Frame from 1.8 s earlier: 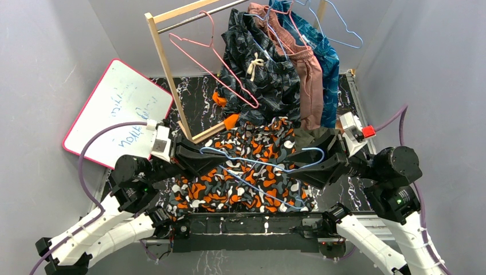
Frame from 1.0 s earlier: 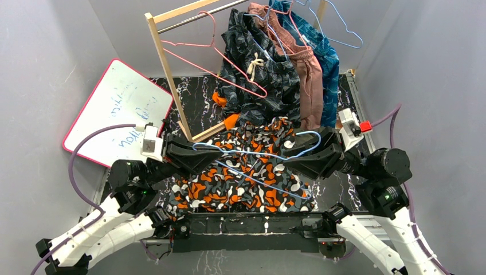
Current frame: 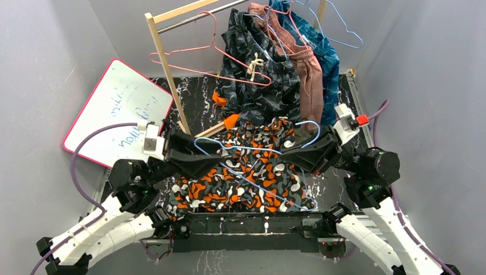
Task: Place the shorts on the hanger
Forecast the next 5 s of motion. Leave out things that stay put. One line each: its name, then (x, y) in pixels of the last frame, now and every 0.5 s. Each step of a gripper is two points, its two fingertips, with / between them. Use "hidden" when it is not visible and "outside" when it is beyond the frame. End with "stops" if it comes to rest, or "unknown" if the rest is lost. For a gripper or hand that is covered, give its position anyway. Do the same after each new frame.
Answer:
blue wire hanger: (271, 162) (306, 143) (306, 150) (306, 152) (307, 154) (307, 154) (308, 154) (309, 154) (309, 154) (307, 155) (304, 157)
robot's left gripper: (224, 143)/(225, 154) (195, 140)/(210, 150) (208, 161)/(229, 165) (224, 173)/(242, 179) (246, 191)/(246, 191) (230, 170)/(248, 180) (231, 162)/(246, 167) (235, 155)/(249, 159) (236, 154)/(237, 155) (205, 152)/(205, 152) (198, 161)/(208, 162)
robot's right gripper: (279, 152)/(279, 151) (313, 131)/(313, 131) (308, 136)/(308, 136) (308, 137)/(308, 137) (309, 139)/(309, 139) (310, 140)/(311, 140) (310, 140)/(311, 140) (313, 140)/(313, 140) (313, 140)/(313, 140) (311, 140)/(311, 140) (305, 142)/(306, 142)

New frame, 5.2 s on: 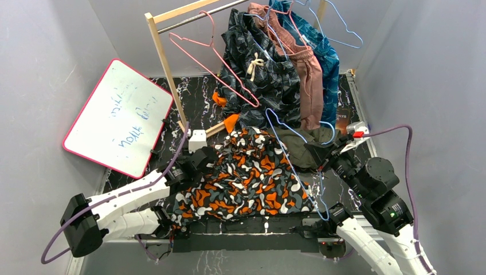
blue wire hanger: (304, 157) (302, 158) (301, 157) (299, 148) (286, 156) (278, 160) (273, 158) (269, 153) (269, 149) (265, 148) (261, 151)
orange camouflage shorts: (242, 180) (242, 180) (242, 180) (243, 179) (240, 178) (238, 177) (238, 177) (238, 176) (237, 173) stops
robot's left gripper: (197, 161)/(209, 161) (194, 163)/(211, 161) (198, 162)/(207, 160) (202, 160)/(202, 160) (220, 137)/(220, 137) (207, 133)/(207, 133) (211, 131)/(211, 131) (214, 132)/(214, 132) (221, 132)/(221, 132) (225, 133)/(225, 133) (232, 135)/(232, 135)
robot's right gripper: (305, 142)/(306, 142) (304, 143)/(304, 142) (304, 143)/(304, 142) (302, 143)/(302, 142) (305, 135)/(305, 135) (286, 151)/(286, 151) (278, 152)/(278, 152) (271, 144)/(272, 144) (262, 147)/(262, 147) (266, 134)/(267, 134) (257, 140)/(257, 139)

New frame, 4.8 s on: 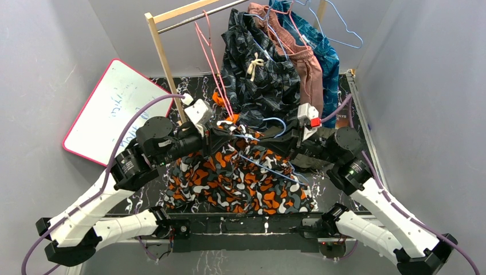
blue wire hanger: (260, 150) (263, 153) (263, 153) (265, 153) (265, 154) (266, 156) (268, 162) (268, 163) (267, 160) (270, 158) (274, 158)
robot's left gripper: (232, 135)/(232, 135) (237, 135)/(237, 135) (242, 134)/(244, 137) (234, 123)/(247, 146) (219, 124)/(232, 148) (198, 131)/(216, 145) (199, 132)/(215, 145) (212, 137)/(212, 137) (208, 131)/(208, 131) (211, 132)/(217, 140) (200, 126)/(214, 144)
robot's right gripper: (256, 140)/(257, 140) (258, 143)/(258, 143) (258, 143)/(258, 143) (262, 141)/(262, 141) (265, 141)/(265, 140) (270, 147)/(270, 147) (274, 154)/(274, 153) (275, 156)/(275, 156) (275, 152)/(275, 152) (283, 151)/(283, 150) (285, 148)/(285, 147)

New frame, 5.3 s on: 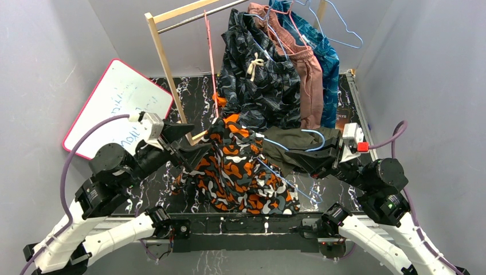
blue wire hanger: (276, 157) (274, 158) (275, 157) (275, 157) (275, 158) (276, 158) (267, 157) (272, 165) stops
robot's left gripper: (197, 126)/(212, 142) (205, 133)/(215, 142) (206, 136)/(206, 136) (202, 127)/(202, 127) (202, 119)/(218, 132) (176, 121)/(199, 138) (192, 114)/(208, 147) (230, 129)/(234, 159) (220, 128)/(225, 161) (230, 128)/(232, 147) (232, 138)/(232, 143)
robot's right gripper: (285, 148)/(285, 148) (284, 150)/(284, 150) (286, 149)/(286, 148) (276, 156)/(276, 156) (281, 156)/(281, 155) (288, 149)/(288, 149) (274, 148)/(274, 148) (276, 156)/(276, 156) stops

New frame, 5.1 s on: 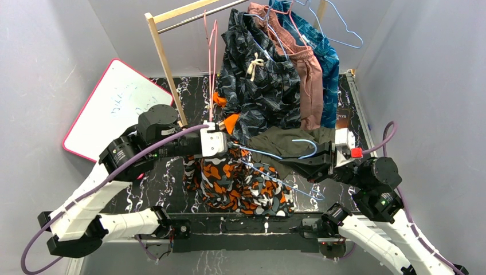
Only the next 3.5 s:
blue wire hanger: (272, 166) (272, 164) (270, 161) (270, 160) (270, 161) (269, 159) (254, 141) (239, 123)
orange camouflage shorts: (234, 179) (234, 179) (234, 179) (234, 179) (233, 179) (232, 179) (225, 178) (219, 176)
robot's left gripper: (231, 137)/(232, 143) (238, 147)/(238, 150) (248, 147)/(248, 150) (249, 150)/(249, 150) (250, 144)/(249, 151) (250, 149)/(250, 149) (228, 138)/(228, 138) (205, 120)/(205, 120)
robot's right gripper: (279, 157)/(279, 157) (278, 154)/(279, 153) (272, 151)/(272, 151) (270, 151)/(270, 150) (270, 152)/(270, 151) (270, 151)/(270, 148) (290, 159)/(296, 140) (295, 157)/(304, 144)

